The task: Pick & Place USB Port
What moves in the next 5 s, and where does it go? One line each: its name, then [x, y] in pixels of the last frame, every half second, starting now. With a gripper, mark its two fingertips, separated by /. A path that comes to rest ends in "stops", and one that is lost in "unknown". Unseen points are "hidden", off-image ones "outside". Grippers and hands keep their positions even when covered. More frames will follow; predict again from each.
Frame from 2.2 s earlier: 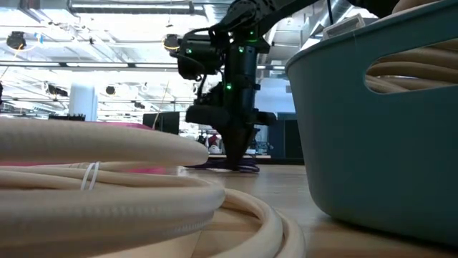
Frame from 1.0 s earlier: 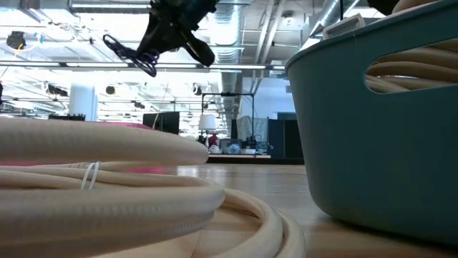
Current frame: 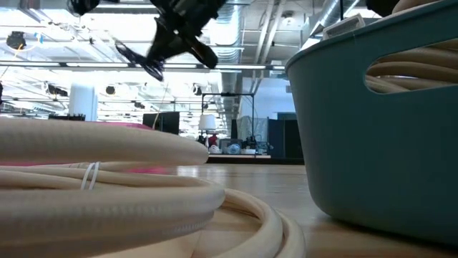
purple cable bundle: [140, 61] [140, 49] [140, 39] [140, 32] [140, 32] hidden hidden hidden hidden hidden hidden
robot's left gripper: [120, 0]/outside [111, 32]/[111, 24] [118, 43]/[117, 34] [119, 44]/[118, 37] [119, 44]/[118, 37] [119, 44]/[119, 36] [118, 44]/[118, 36] [117, 43]/[116, 33] [118, 42]/[116, 32] [129, 34]/[128, 22] [130, 33]/[130, 20]
robot's right gripper: [145, 61]/[145, 61] [154, 69]/[154, 69] [144, 37]/[144, 37] [152, 40]/[152, 40] [143, 32]/[143, 32] [137, 26]/[141, 33] [134, 23]/[147, 40] [142, 12]/[149, 29] outside outside outside

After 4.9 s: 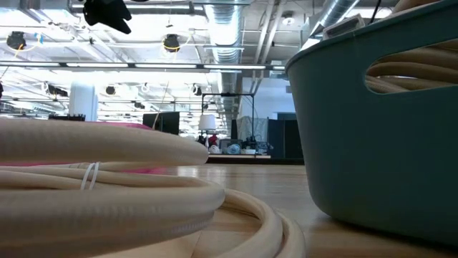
robot's left gripper: [130, 33]/[130, 21] [130, 33]/[130, 20] [149, 10]/outside outside outside outside outside outside outside outside outside
robot's right gripper: outside outside outside outside outside outside outside outside outside/[336, 1] [339, 5]/[339, 6] [339, 5]/[339, 6]

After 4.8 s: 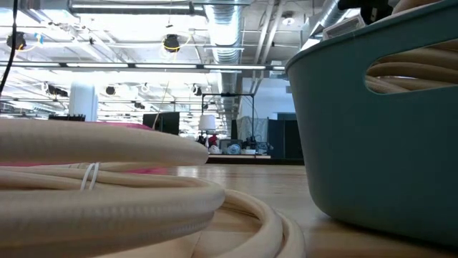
coiled white cable: [132, 192] [132, 192] [138, 190] [144, 188] [150, 186] [145, 193] [145, 193] [149, 190] [153, 196] hidden hidden
robot's left gripper: outside outside [106, 114]/[114, 79] [136, 173]/[149, 159] [161, 168]/[177, 158] [168, 108]/[182, 89] [121, 154]/[129, 144] [138, 171]/[147, 162] [141, 191]/[148, 186] [126, 147]/[128, 145] [173, 12]/[175, 7]

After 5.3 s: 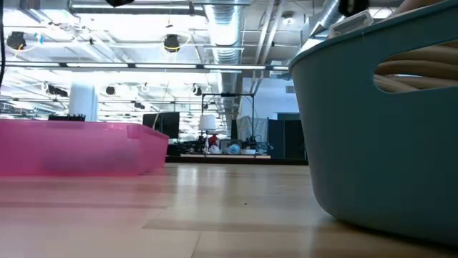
coiled white cable: hidden hidden hidden hidden [207, 5] [288, 13] [348, 9] [351, 4] hidden [365, 26] [385, 34]
robot's left gripper: outside outside outside outside [187, 0]/outside [186, 2]/outside stops

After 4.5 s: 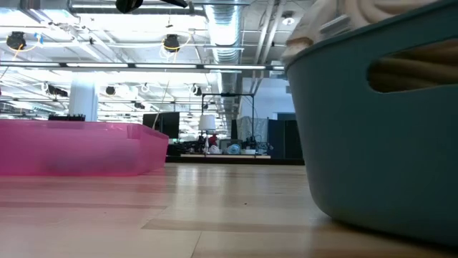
coiled white cable: [365, 26] [385, 34] [404, 43] stops
robot's left gripper: [186, 5]/outside [186, 5]/outside [186, 6]/outside outside outside outside outside outside outside outside outside

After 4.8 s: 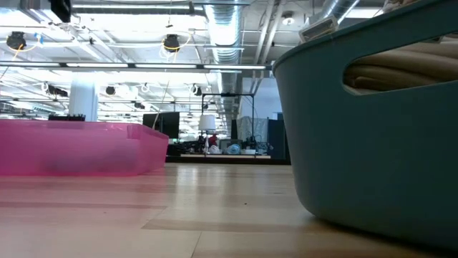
robot's left gripper: outside outside outside outside [102, 8]/[102, 8] [106, 46]/[105, 45] [106, 52]/[106, 52] stops
robot's right gripper: outside outside outside outside outside [392, 24]/[392, 24] [396, 36]/[396, 36] [392, 39]/[392, 39] stops

